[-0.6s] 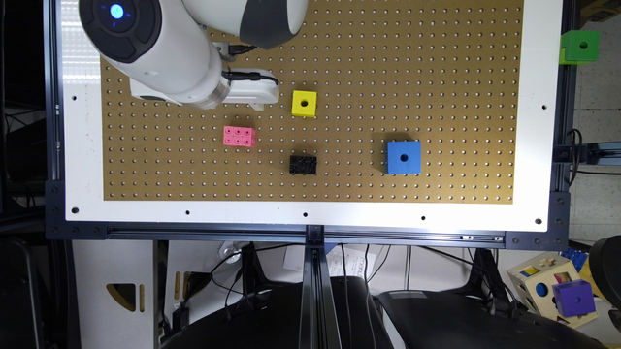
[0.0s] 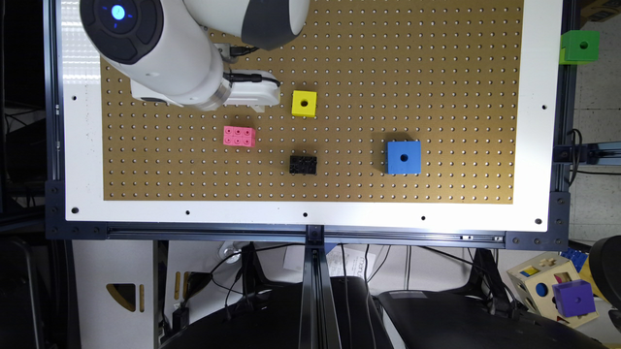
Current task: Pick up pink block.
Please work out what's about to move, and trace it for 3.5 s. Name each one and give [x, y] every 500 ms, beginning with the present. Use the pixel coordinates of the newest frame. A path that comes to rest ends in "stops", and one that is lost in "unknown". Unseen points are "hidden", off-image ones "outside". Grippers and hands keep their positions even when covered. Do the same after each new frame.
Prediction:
pink block: [240, 137] [240, 137] [240, 137] [240, 137] [240, 137] [235, 136] [230, 135] [226, 134]
gripper: [234, 104] [233, 116] [238, 120] [233, 134] [237, 137] [237, 136] [230, 134] [223, 132]

